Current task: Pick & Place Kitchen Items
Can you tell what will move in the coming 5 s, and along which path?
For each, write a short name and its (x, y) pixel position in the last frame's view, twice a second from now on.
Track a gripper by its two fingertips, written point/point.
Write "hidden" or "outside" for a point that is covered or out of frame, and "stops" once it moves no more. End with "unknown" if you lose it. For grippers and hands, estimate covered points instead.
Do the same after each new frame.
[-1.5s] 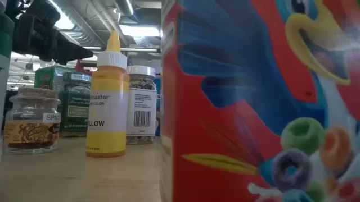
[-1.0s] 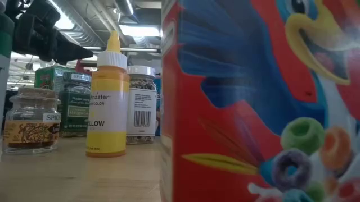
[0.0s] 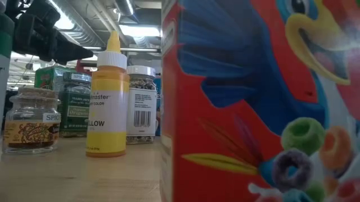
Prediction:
robot's right gripper: (301, 31)/(300, 32) (301, 31)/(300, 32) (301, 31)/(300, 32) (301, 31)/(300, 32) (301, 31)/(300, 32) (301, 24)/(300, 24) (301, 21)/(301, 22) (309, 15)/(307, 16) outside outside/(280, 4) (299, 10)/(297, 15)

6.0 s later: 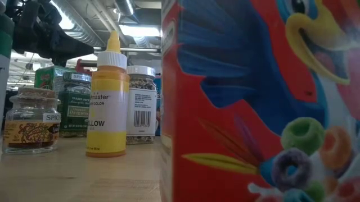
robot's right gripper: (296, 10)/(290, 18) (303, 32)/(298, 32) (320, 48)/(318, 43) (323, 57)/(312, 54) (320, 74)/(304, 71) (322, 93)/(305, 88) (321, 96)/(307, 94) (315, 96)/(308, 95) (317, 80)/(313, 80) (292, 40)/(290, 40) (237, 53)/(236, 52)

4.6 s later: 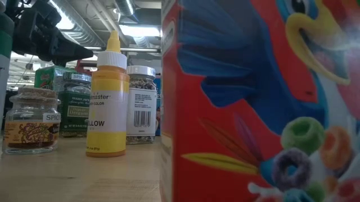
robot's right gripper: (285, 38)/(284, 38) (235, 61)/(234, 59) (235, 80)/(233, 79) (234, 89)/(232, 88) (234, 95)/(231, 94) (234, 95)/(230, 91) (232, 94)/(229, 90) (238, 68)/(234, 66) (270, 27)/(262, 31) outside/(310, 19) outside/(330, 43)

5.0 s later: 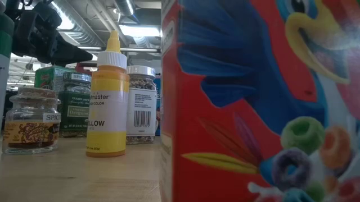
robot's right gripper: outside/(330, 45) outside/(333, 63) outside/(337, 78) outside/(337, 80) outside/(339, 89) outside/(339, 89) outside/(337, 90) outside/(330, 95) outside/(337, 106) outside/(332, 106) outside/(340, 106)

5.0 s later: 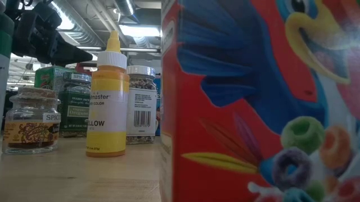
robot's right gripper: outside/(339, 106) outside/(344, 85) (296, 9)/(282, 16) (244, 29)/(237, 32) (197, 43)/(192, 45) (194, 65)/(189, 67) (188, 75)/(182, 76) (191, 84)/(185, 85) (193, 84)/(187, 86) (195, 94)/(189, 96) (193, 94)/(187, 96)

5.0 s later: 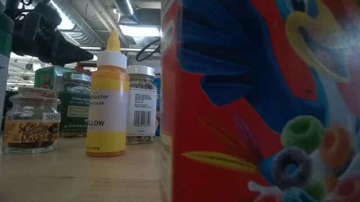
robot's right gripper: (193, 94)/(187, 96) (193, 94)/(187, 96) (191, 94)/(185, 96) (192, 94)/(185, 96) (193, 95)/(186, 97) (195, 78)/(188, 81) (200, 37)/(192, 45) outside outside outside outside

